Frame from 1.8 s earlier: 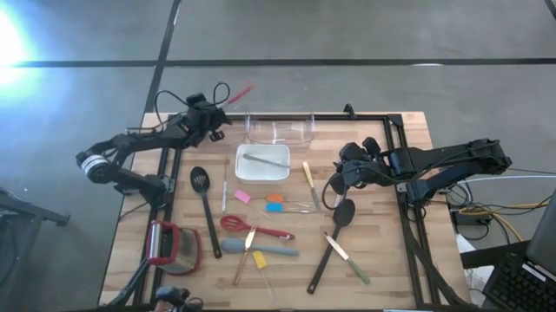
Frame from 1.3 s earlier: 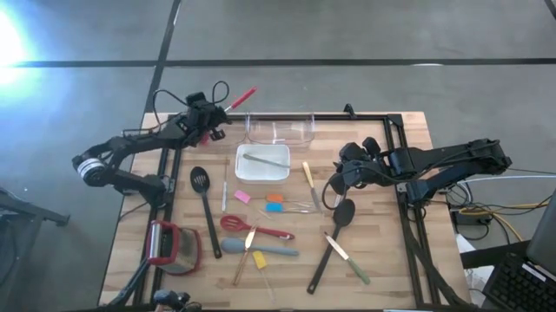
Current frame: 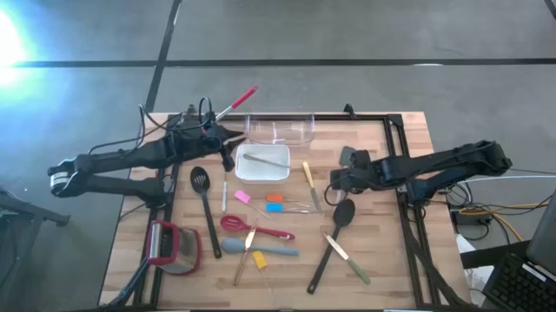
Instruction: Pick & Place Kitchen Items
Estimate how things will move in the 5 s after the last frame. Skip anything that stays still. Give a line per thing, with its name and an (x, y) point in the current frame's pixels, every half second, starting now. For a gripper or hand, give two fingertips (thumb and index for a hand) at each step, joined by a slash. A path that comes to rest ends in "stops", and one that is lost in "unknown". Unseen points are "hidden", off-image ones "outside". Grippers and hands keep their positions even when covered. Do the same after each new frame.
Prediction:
gray spatula with wooden handle: (344, 174) (344, 174) (344, 174) (344, 174) (345, 174) (347, 174) (350, 173) (350, 172) (354, 167) (351, 139) (330, 115)
robot's right gripper: (340, 175)/(349, 174) (338, 167)/(348, 168) (340, 155)/(349, 156) (342, 163)/(344, 163) (342, 174)/(349, 175) (339, 172)/(348, 174) (349, 169)/(355, 170) (350, 169)/(352, 169) (353, 158)/(355, 158) (346, 132)/(348, 132) (321, 106)/(322, 104)

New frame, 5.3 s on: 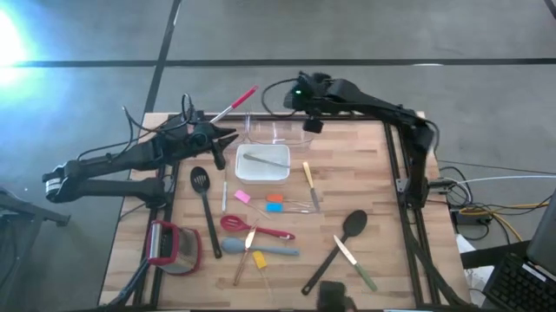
gray spatula with wooden handle: (316, 106) (305, 109) (296, 116) (291, 121) (288, 125) (286, 124) stops
human hand: outside (309, 310)/(317, 299) (291, 310)/(298, 301) (289, 310)/(296, 298) (288, 309)/(295, 296) (286, 309)/(293, 295) (291, 310)/(297, 297) outside outside outside outside
robot's left gripper: (236, 130)/(238, 134) (236, 129)/(238, 133) (236, 129)/(238, 134) (236, 130)/(238, 134) (236, 130)/(238, 134) (236, 130)/(238, 134) (236, 130)/(238, 134) (236, 130)/(238, 134) (235, 133)/(237, 137) (231, 144)/(233, 149) (234, 155)/(235, 160)
robot's right gripper: (310, 106)/(311, 103) (295, 113)/(295, 111) (281, 120)/(280, 118) (278, 129)/(277, 127) (277, 130)/(277, 128) (279, 132)/(278, 128) (279, 130)/(277, 121) (292, 126)/(295, 118) (309, 141)/(313, 134) (294, 187)/(294, 180) (290, 195)/(289, 189)

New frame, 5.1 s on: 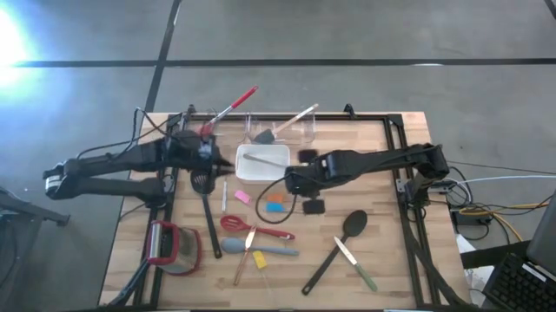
brown-handled knife: (245, 255) (245, 255) (245, 255) (245, 255) (245, 255) (245, 255) (246, 256) (248, 257) (247, 240) (246, 223) (252, 181)
robot's left gripper: (236, 168)/(236, 173) (245, 201)/(243, 206) (251, 225)/(247, 229) (251, 232)/(247, 234) (254, 232)/(245, 233) (254, 237)/(246, 238) (256, 238)/(248, 239) (252, 239)/(252, 239) (253, 238)/(253, 238) (260, 216)/(260, 216) (260, 171)/(260, 171)
robot's right gripper: (301, 187)/(301, 182) (315, 165)/(316, 161) stops

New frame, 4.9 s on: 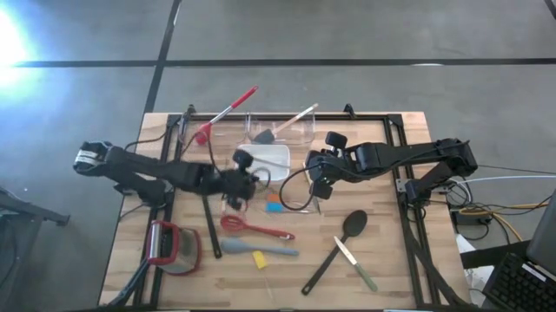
brown-handled knife: (249, 186) (263, 160) (270, 160) (270, 158) (275, 158) (282, 158) (288, 158) (291, 156) (297, 148) (289, 149) (273, 158)
robot's left gripper: (259, 177)/(259, 177) (263, 157)/(263, 157) (276, 158)/(276, 158) (276, 160)/(276, 160) (282, 162)/(282, 162) (290, 167)/(290, 167) (294, 167)/(294, 167) (293, 164)/(292, 168) (261, 142)/(262, 148) (232, 121)/(235, 127) (226, 114)/(229, 120)
robot's right gripper: (313, 164)/(314, 160) (314, 165)/(315, 161) (292, 169)/(294, 166) (283, 167)/(285, 162) (279, 163)/(281, 153) (279, 159)/(281, 151) (280, 155)/(280, 155) (284, 152)/(284, 152) (293, 146)/(293, 146) (284, 155)/(284, 155) (272, 164)/(272, 164)

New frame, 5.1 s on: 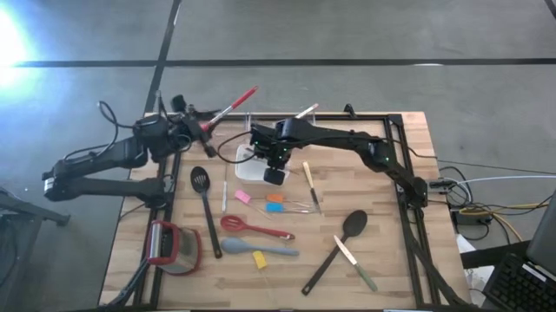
robot's left gripper: (221, 110)/(224, 115) (217, 104)/(221, 110) (219, 106)/(223, 111) (219, 106)/(223, 111) (219, 106)/(223, 112) (219, 108)/(223, 114) (217, 118)/(220, 124) (225, 170)/(223, 176) (213, 189)/(209, 194) (208, 196)/(201, 203) (211, 199)/(203, 206)
robot's right gripper: (274, 166)/(274, 166) (272, 164)/(272, 164) (273, 166)/(273, 166) (275, 170)/(275, 170) (268, 168)/(268, 166) (262, 162)/(264, 156) (277, 161)/(278, 155) (289, 154)/(291, 150) (295, 161)/(297, 156) (294, 162)/(295, 158) (288, 160)/(289, 156)

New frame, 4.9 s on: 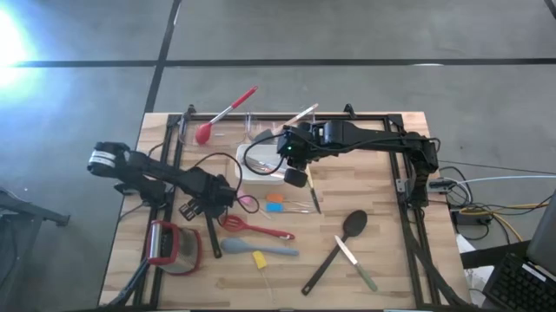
black slotted spoon: (207, 208) (207, 206) (200, 202) (213, 200) (221, 150) (217, 110) (221, 111) (222, 114) (222, 118) (222, 121) (222, 124)
blue-gray silicone spoon: (256, 249) (258, 249) (268, 248) stops
robot's left gripper: (210, 199)/(201, 206) (207, 200)/(203, 203) (196, 195)/(193, 197) (210, 194)/(207, 197) (234, 148)/(234, 152) (220, 112)/(222, 116) (215, 114)/(217, 117) (215, 122)/(217, 125) (213, 122)/(219, 131) (215, 109)/(223, 119) (238, 119)/(240, 131)
robot's right gripper: (289, 160)/(290, 156) (288, 160)/(289, 156) (288, 159)/(289, 156) (288, 159)/(289, 156) (299, 137)/(301, 134) (310, 119)/(311, 117) (311, 114)/(313, 111) (311, 119)/(312, 116) (309, 120)/(310, 117) (311, 118)/(313, 116) (321, 137)/(322, 134)

